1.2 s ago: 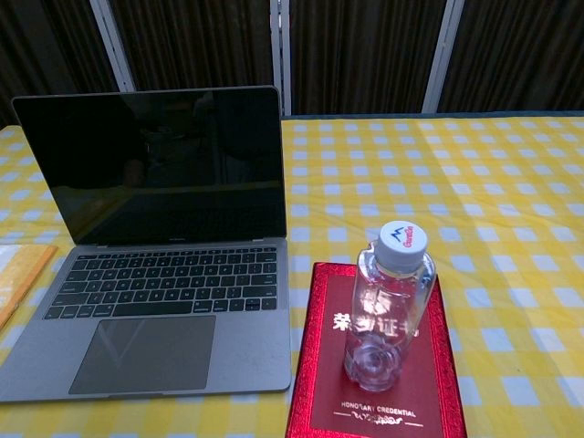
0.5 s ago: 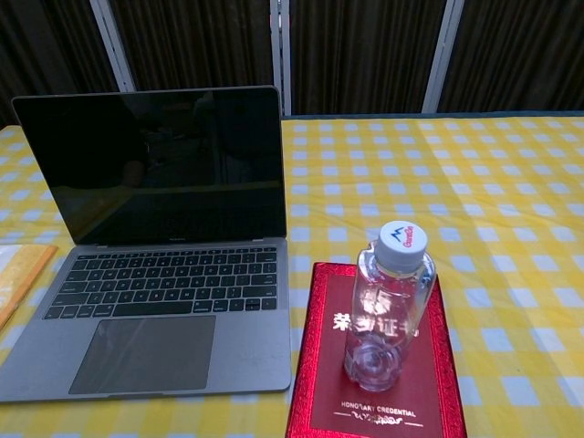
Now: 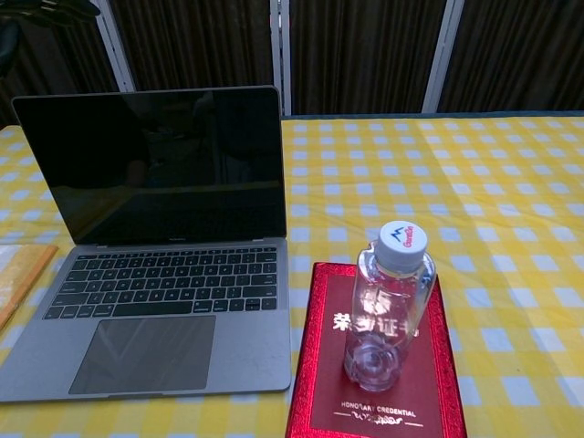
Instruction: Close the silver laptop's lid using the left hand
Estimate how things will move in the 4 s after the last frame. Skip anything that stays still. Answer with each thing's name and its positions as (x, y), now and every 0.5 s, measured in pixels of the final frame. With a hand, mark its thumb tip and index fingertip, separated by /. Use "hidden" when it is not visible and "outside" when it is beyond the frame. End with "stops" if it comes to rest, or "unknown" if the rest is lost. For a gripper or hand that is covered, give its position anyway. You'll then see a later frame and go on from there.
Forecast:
silver laptop: (157, 245) (157, 245) (155, 248) (154, 266) (153, 302) (152, 319) stops
left five-fingered robot hand: (13, 26)/(99, 12) (59, 59)/(119, 92) (56, 72)/(115, 104) (42, 104)/(108, 140) (24, 166)/(96, 212) (29, 232)/(99, 278) (49, 293)/(109, 334) (35, 260)/(104, 281) (8, 183)/(96, 181)

